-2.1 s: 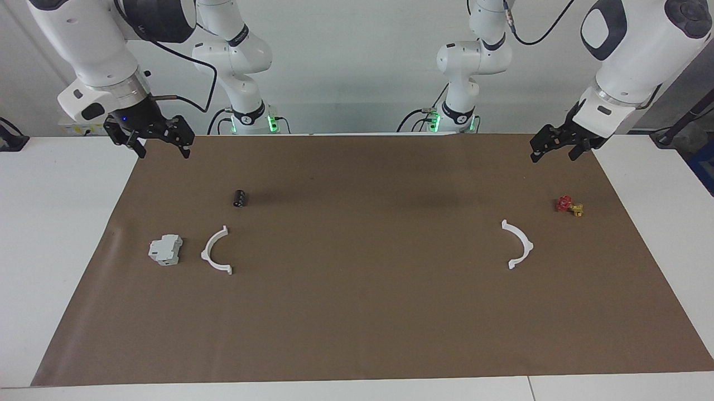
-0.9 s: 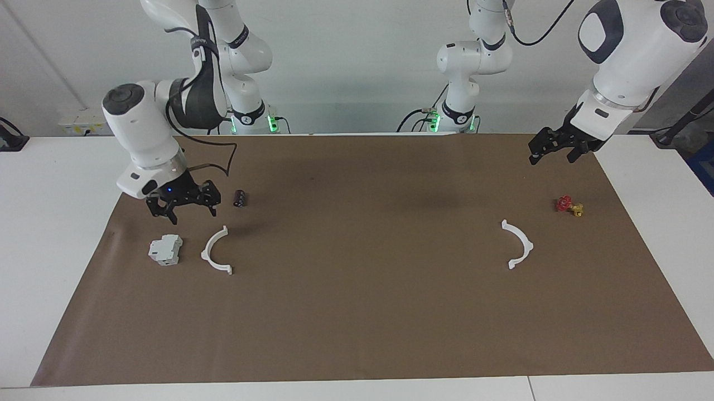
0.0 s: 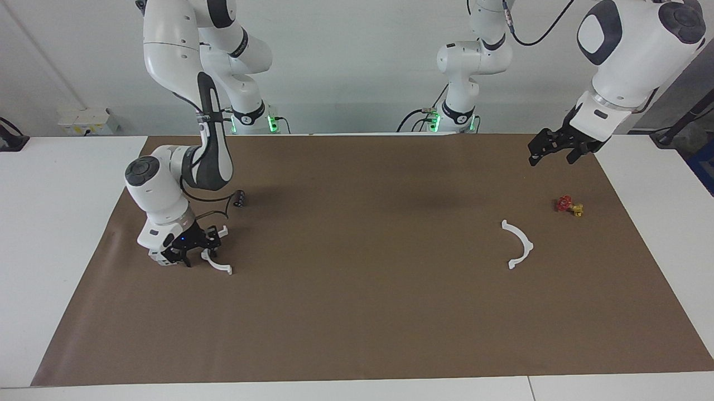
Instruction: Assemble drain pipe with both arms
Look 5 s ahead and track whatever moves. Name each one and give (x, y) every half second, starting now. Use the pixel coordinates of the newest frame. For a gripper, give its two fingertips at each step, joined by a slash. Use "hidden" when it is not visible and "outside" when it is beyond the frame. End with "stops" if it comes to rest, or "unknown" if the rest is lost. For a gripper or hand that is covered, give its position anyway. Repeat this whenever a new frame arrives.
white half-ring pipe clamp: (216, 250) (215, 248) (269, 245) (341, 235) (356, 236) stops
robot's left gripper: (535, 162)/(571, 160) (535, 163)/(570, 161) (535, 163)/(570, 161) (535, 164)/(570, 162) (534, 164)/(569, 162) (533, 168)/(568, 166) (529, 179)/(562, 176) (522, 201)/(553, 198) (525, 222)/(554, 217) (519, 240)/(543, 232) (520, 244)/(535, 239)
robot's right gripper: (188, 265)/(214, 255) (201, 260)/(208, 257) (246, 255)/(254, 253) (326, 240)/(332, 239) (343, 241)/(349, 240) (341, 243)/(348, 242) (338, 244)/(351, 241) (273, 236)/(307, 236) (206, 215)/(239, 219) (160, 209)/(195, 211) (129, 175)/(168, 177)

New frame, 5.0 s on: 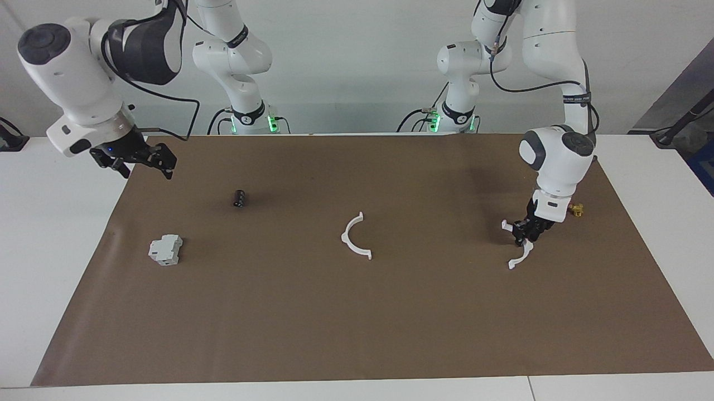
white half-ring pipe clamp: (518, 244) (489, 244) (461, 245) (412, 234) (385, 231) (379, 232) stops
robot's left gripper: (520, 244)/(535, 239) (522, 244)/(526, 242) (467, 242)/(472, 240) (415, 229)/(419, 227) (383, 224)/(387, 222) (383, 226)/(387, 224) (383, 228)/(387, 225) (381, 230)/(386, 228) (381, 230)/(385, 228) (376, 231)/(387, 225) (374, 232)/(397, 218)
robot's right gripper: (129, 176)/(168, 178) (114, 140)/(157, 142) (126, 142)/(169, 142) (141, 146)/(182, 145) stops

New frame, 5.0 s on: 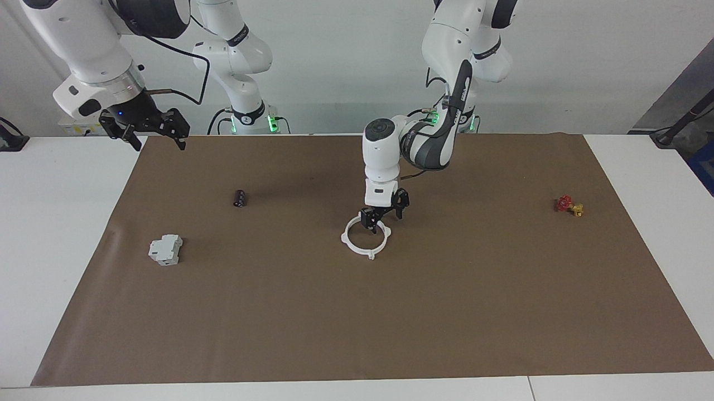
robot's left gripper: (374, 232)/(397, 218) (437, 220)/(465, 206) (500, 204)/(533, 196) (518, 202)/(551, 198) (524, 188)/(557, 185) (533, 179)/(567, 178) (528, 191)/(561, 190) (528, 191)/(562, 190) (530, 192)/(563, 191) (537, 176)/(571, 174) (580, 124)/(618, 122)

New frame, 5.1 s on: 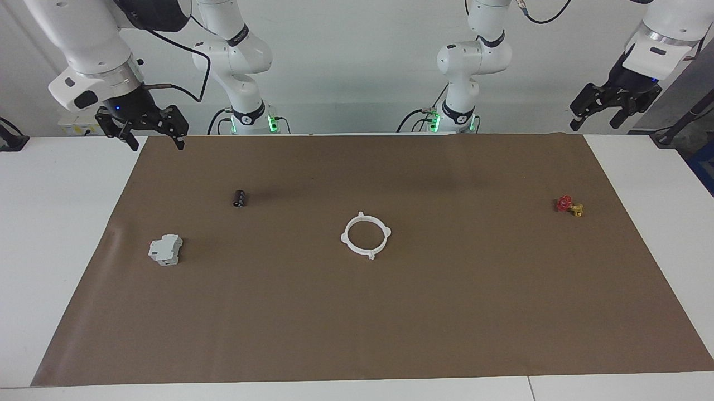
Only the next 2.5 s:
robot's left gripper: (577, 128)/(615, 125) (567, 142)/(607, 140) (569, 148)/(609, 145) (563, 149)/(601, 146) stops

